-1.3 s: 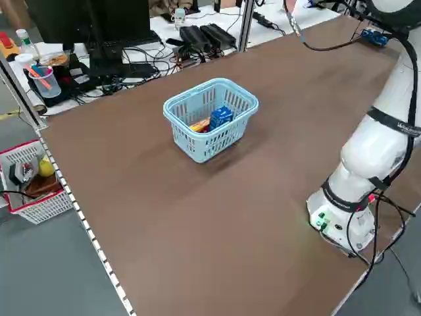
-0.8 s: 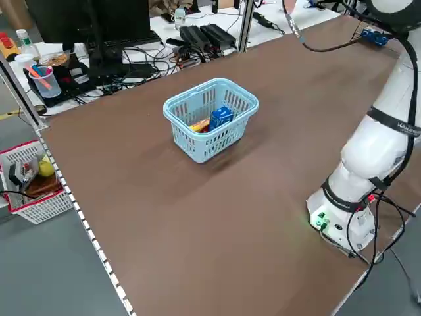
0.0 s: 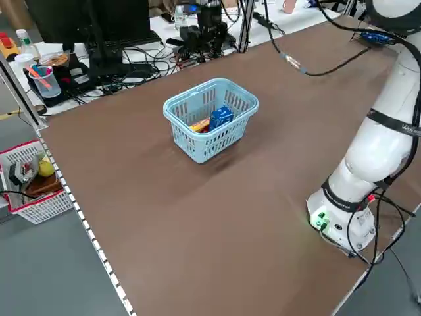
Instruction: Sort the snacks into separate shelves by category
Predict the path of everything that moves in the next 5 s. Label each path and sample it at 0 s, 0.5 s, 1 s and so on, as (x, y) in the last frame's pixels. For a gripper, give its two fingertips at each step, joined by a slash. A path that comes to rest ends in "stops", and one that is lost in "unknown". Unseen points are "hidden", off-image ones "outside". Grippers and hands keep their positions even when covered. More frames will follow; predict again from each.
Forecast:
blue snack box: (220, 125) (220, 125) (220, 125) (220, 125) (220, 125) (220, 125) (220, 125) (220, 125) (219, 121) (223, 100) (255, 84)
left gripper: (201, 58)/(220, 53) (204, 76)/(222, 69) (207, 94)/(225, 86) (210, 112)/(227, 102) (210, 114)/(227, 104) (210, 115)/(227, 105) (211, 118)/(228, 108) (212, 120)/(228, 111) (214, 113)/(225, 106) (217, 85)/(229, 78) (250, 70)/(262, 64)

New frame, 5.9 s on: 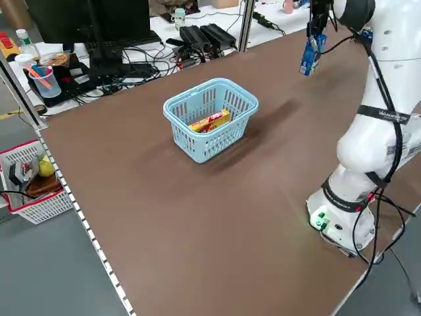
blue snack box: (312, 55) (315, 65) (318, 75) stops
left gripper: (311, 42)/(320, 38) (316, 53)/(325, 49) (320, 64)/(329, 61) (319, 60)/(329, 56) (317, 57)/(328, 52) (299, 51)/(310, 45) (257, 42)/(264, 37) (229, 45)/(232, 39) (224, 66)/(220, 58) (218, 87)/(208, 77) (216, 104)/(202, 93)

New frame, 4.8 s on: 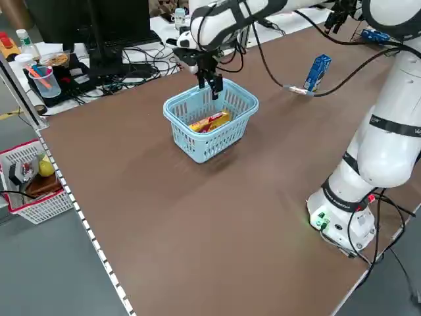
blue snack box: (317, 73) (317, 73) (317, 73) (317, 73) (317, 73) (317, 73) (317, 73) (317, 73) (317, 73) (321, 70) (324, 66)
yellow and red snack pack: (210, 126) (210, 126) (210, 126) (210, 126) (210, 126) (210, 126) (210, 126) (208, 121) (205, 115) (206, 93) (206, 72)
left gripper: (215, 99)/(201, 89) (217, 110)/(204, 99) (219, 120)/(207, 109) (220, 124)/(207, 113) (220, 128)/(208, 116) (220, 130)/(209, 120) (218, 129)/(211, 122) (214, 123)/(209, 117) (211, 116)/(207, 109) (212, 94)/(208, 87) (214, 72)/(209, 65)
right gripper: (326, 35)/(335, 33) (322, 43)/(332, 40) (318, 52)/(328, 47) (317, 55)/(328, 50) (317, 58)/(328, 54) (317, 60)/(327, 56) (317, 61)/(327, 57) (316, 62)/(327, 58) (316, 63)/(326, 59) (319, 61)/(328, 57) (322, 58)/(330, 54)

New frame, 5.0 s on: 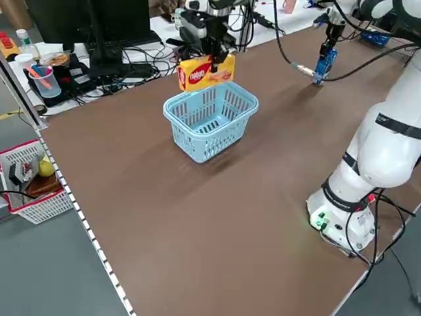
yellow and red snack pack: (206, 72) (219, 65) (232, 57) (245, 49) (249, 51) (252, 52) (256, 53) (259, 52) (262, 51) (267, 51) (275, 53)
left gripper: (214, 72)/(209, 65) (226, 64)/(222, 57) (239, 56)/(235, 50) (251, 49)/(247, 43) (255, 49)/(251, 44) (258, 50)/(254, 45) (262, 50)/(257, 45) (265, 49)/(260, 44) (268, 49)/(263, 44) (273, 49)/(267, 44) (280, 50)/(275, 46)

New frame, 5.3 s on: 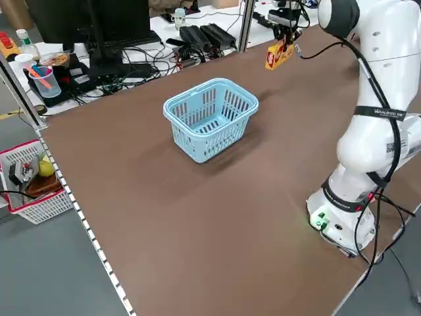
yellow and red snack pack: (280, 54) (288, 53) (298, 55) (310, 57) (316, 61) (316, 66) (316, 72) stops
left gripper: (285, 51)/(280, 47) (293, 50)/(288, 47) (304, 52)/(299, 49) (316, 54)/(311, 51) (323, 58)/(318, 54) (324, 64)/(317, 59) (325, 69)/(317, 63) (315, 58)/(304, 50) (296, 36)/(283, 25) (285, 23)/(271, 11) outside

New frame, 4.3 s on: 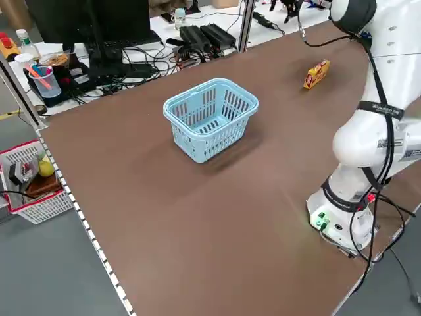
right gripper: outside outside outside (310, 42)/(330, 46) (308, 56)/(327, 60) (305, 59)/(324, 64) (303, 59)/(321, 65) (305, 63)/(319, 67) (308, 66)/(318, 69) (310, 68)/(316, 71) outside

